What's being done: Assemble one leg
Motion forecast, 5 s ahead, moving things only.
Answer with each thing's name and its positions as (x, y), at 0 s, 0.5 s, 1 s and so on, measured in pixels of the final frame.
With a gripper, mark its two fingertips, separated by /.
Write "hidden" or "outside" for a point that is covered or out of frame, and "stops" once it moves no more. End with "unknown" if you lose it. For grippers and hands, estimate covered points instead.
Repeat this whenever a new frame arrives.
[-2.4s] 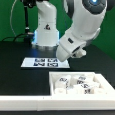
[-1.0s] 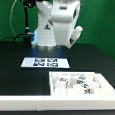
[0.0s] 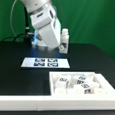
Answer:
white table leg with tags: (64, 42) (57, 45) (52, 47) (51, 48) (49, 50) (46, 54) (41, 59) (36, 62) (39, 64) (40, 65) (40, 66)
gripper: (62, 49)/(62, 45) (56, 51)/(57, 48) (51, 53)/(51, 52) (50, 54)/(50, 52) (50, 55)/(47, 55) (46, 58)/(41, 59) (43, 63)/(36, 63) (39, 66)/(32, 67) (41, 66)/(33, 68) (45, 66)/(28, 68) (45, 63)/(28, 66)

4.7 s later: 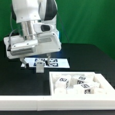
gripper: (45, 65)/(28, 68) (49, 62)/(33, 65) (49, 62)/(34, 64) (49, 57)/(39, 61) (50, 58)/(47, 60) (44, 50)/(52, 51) (39, 51)/(54, 52) (33, 55)/(51, 54) (31, 58)/(49, 56) (41, 57)/(59, 54) (42, 59)/(59, 54)

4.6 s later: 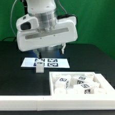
white table leg with tags: (40, 66) (40, 66) (40, 66) (40, 66) (40, 66) (40, 66) (41, 66) (41, 66) (41, 66) (43, 66) (44, 66)
gripper: (42, 57)/(59, 54) (41, 59)/(58, 54) (41, 58)/(56, 51) (34, 61)/(50, 56) (34, 64)/(50, 58) (36, 65)/(52, 62) (37, 65)/(53, 61) (33, 66)/(50, 65) (35, 68)/(51, 66) (41, 68)/(50, 67) (42, 68)/(50, 67)

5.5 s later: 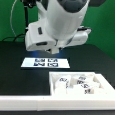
white table leg with tags: (52, 50) (57, 49) (72, 46) (90, 47) (93, 47) (100, 54) (104, 61) (104, 70) (104, 75) (103, 77) (102, 78)
gripper: (50, 49)/(58, 48) (58, 49)/(66, 48) (71, 43)/(80, 42) (86, 42)/(96, 40) (90, 38)/(100, 38) (89, 49)/(101, 48) (99, 50)/(110, 48) (97, 64)/(108, 62) (103, 68)/(113, 66) (100, 72)/(110, 70) (96, 73)/(106, 71)

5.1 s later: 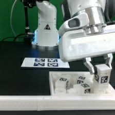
gripper: (96, 73)/(106, 71) (91, 74)/(111, 70) (90, 75)/(111, 70) (89, 71)/(111, 66) (90, 73)/(111, 66) (96, 77)/(114, 71) (96, 75)/(108, 74) (98, 74)/(108, 75) (102, 74)/(111, 77) (94, 71)/outside (92, 73)/outside

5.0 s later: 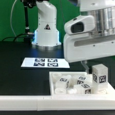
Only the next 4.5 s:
gripper: (92, 73)/outside (96, 75)/outside (101, 72)/(112, 71) (100, 72)/(111, 72) (99, 71)/(113, 72) (99, 72)/outside (92, 76)/(111, 70) (95, 75)/(112, 68) (99, 73)/(108, 71) (95, 73)/(106, 72)

